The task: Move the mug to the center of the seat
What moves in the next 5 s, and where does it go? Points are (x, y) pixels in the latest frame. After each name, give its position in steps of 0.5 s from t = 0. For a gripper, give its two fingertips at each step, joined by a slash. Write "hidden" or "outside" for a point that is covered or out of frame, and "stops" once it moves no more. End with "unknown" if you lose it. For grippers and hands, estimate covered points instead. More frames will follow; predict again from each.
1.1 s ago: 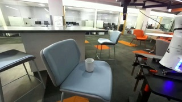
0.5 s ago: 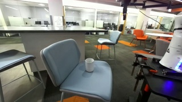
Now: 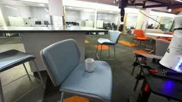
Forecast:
gripper: (122, 22)/(122, 21) (113, 31)/(110, 31) (108, 44)/(102, 45) (104, 52)/(97, 53) (99, 55)/(93, 57) (96, 57)/(90, 59) (95, 60)/(91, 61) (93, 61)/(92, 61) (93, 61)/(92, 61) (94, 60)/(93, 60) (98, 62)/(97, 62)

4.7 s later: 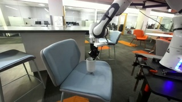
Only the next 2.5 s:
white mug: (91, 65) (93, 67) (96, 70) (98, 72) (99, 72) (99, 73)
gripper: (95, 61)/(94, 61) (99, 63)/(99, 63) (101, 65)/(100, 66) (101, 66)/(101, 67) (102, 66)/(99, 68) (103, 61)/(99, 64)

